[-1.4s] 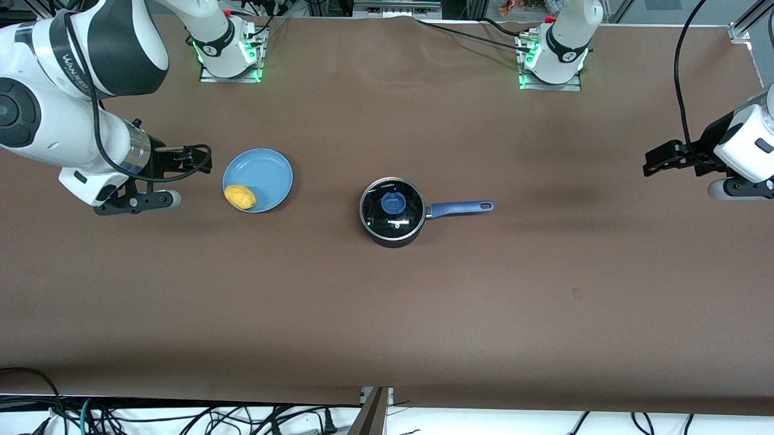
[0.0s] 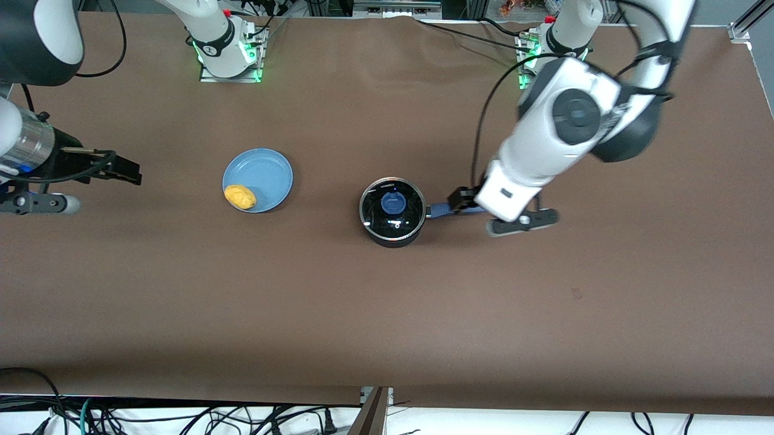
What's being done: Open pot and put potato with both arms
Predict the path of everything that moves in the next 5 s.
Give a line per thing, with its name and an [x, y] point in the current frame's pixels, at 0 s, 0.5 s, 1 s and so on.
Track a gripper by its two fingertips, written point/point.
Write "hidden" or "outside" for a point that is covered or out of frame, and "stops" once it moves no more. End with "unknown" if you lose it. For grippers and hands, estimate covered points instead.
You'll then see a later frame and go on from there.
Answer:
glass lid with blue knob: [393, 209] [393, 209] [393, 209] [393, 209] [393, 209] [398, 217] [468, 248] [585, 259] [618, 254] [613, 247] [612, 246]
robot's left gripper: [456, 209]/[495, 203] [389, 204]/[424, 201] [381, 203]/[415, 199] [377, 202]/[410, 198] [381, 203]/[403, 200] [383, 209]/[406, 206] [458, 246]/[485, 245] [579, 255]/[605, 259] [613, 247]/[636, 254] [610, 239]/[632, 246] [606, 237]/[631, 245]
robot's right gripper: [91, 178]/[137, 180] [77, 161]/[122, 162] [85, 151]/[130, 151] [86, 151]/[131, 151] [86, 151]/[131, 151] [86, 151]/[131, 151] [88, 151]/[133, 151] [140, 153]/[180, 142] [189, 184]/[219, 161] [220, 198]/[244, 176] [233, 209]/[253, 188]

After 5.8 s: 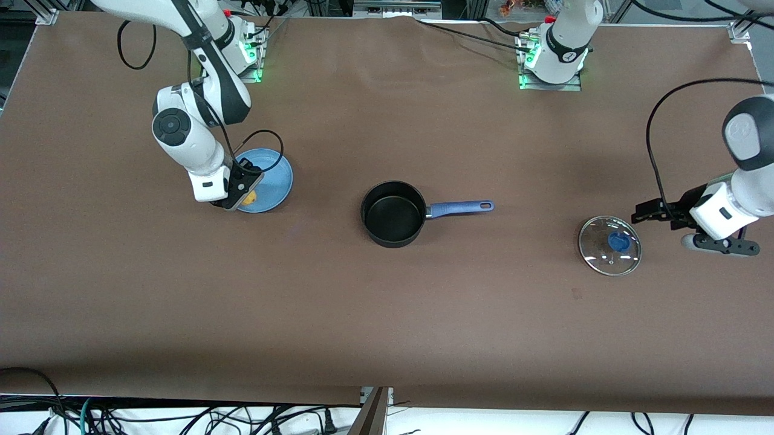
yellow potato: [241, 197] [293, 205] [346, 212] [392, 218] [398, 215] [395, 214] [392, 211] stops
robot's left gripper: [634, 220]/[670, 226] [649, 182]/[692, 182] [651, 170]/[697, 170] stops
robot's right gripper: [237, 203]/[250, 189] [260, 193]/[277, 179] [344, 198]/[364, 191] [384, 223]/[404, 221] [386, 221]/[405, 219] [386, 217]/[405, 215] [379, 216]/[408, 213] [366, 200]/[401, 195] [284, 192]/[325, 193] [178, 178]/[224, 176] [106, 150]/[153, 149]

